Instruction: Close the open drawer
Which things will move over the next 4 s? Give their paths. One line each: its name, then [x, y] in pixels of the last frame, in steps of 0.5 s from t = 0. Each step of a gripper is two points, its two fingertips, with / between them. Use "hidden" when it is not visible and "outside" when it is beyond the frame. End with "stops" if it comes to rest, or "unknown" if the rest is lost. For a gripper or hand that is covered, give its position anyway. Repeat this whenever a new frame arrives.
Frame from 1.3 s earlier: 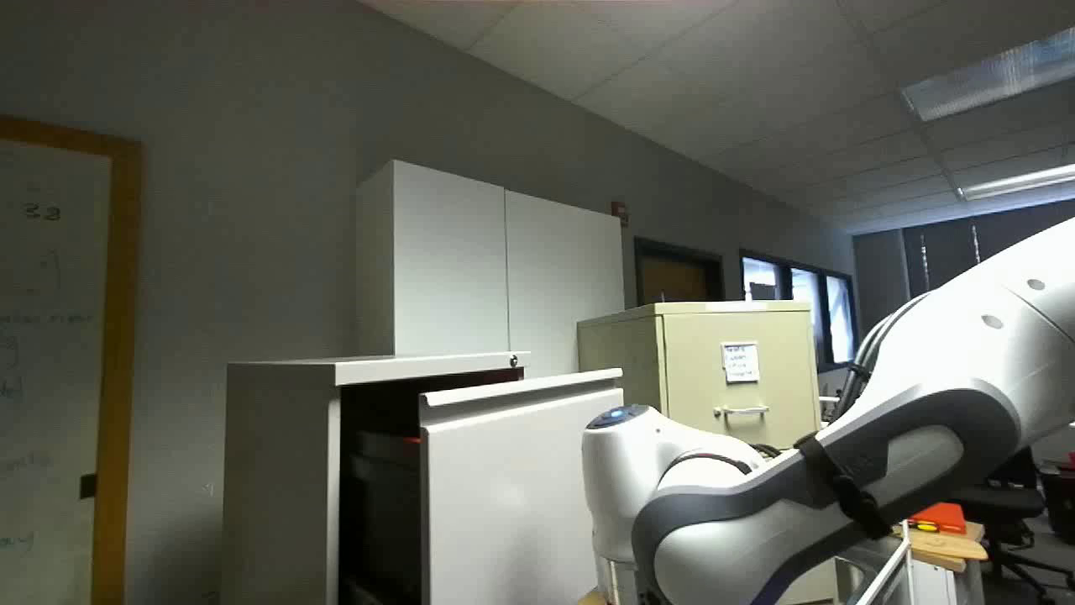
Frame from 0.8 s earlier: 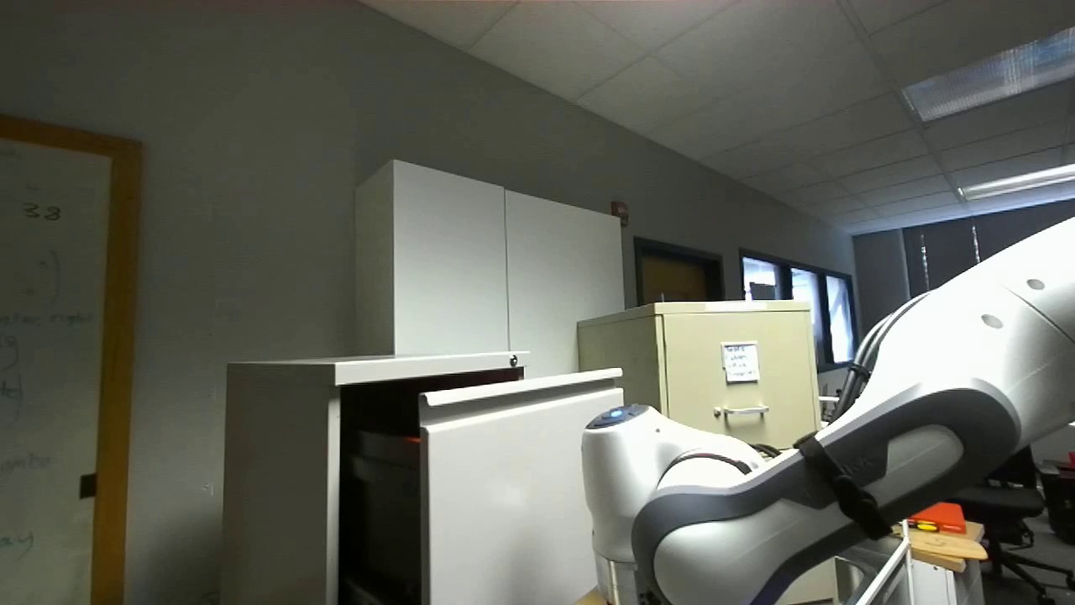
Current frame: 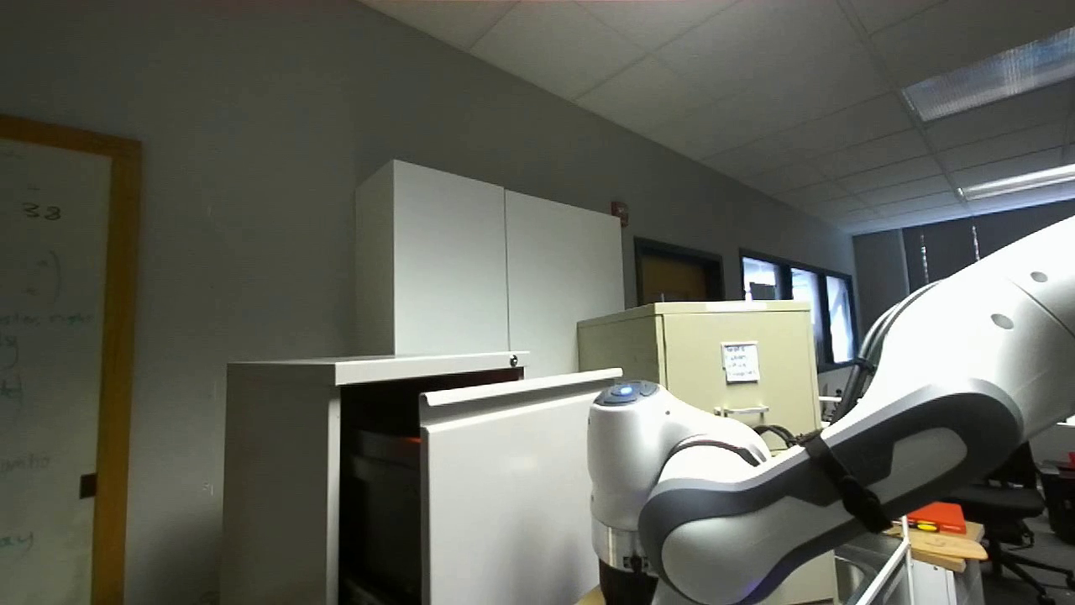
light gray cabinet drawer: [490, 494] [490, 494] [490, 494] [490, 494] [489, 494] [479, 492] [460, 491] [443, 488] [431, 484]
gripper: outside [641, 563]/[591, 589] [616, 484]/[598, 488] [582, 414]/[580, 414] [538, 388]/[537, 387] [505, 411]/[504, 411] [469, 419]/[467, 419] [443, 417]/[441, 417] [419, 426]/[417, 426]

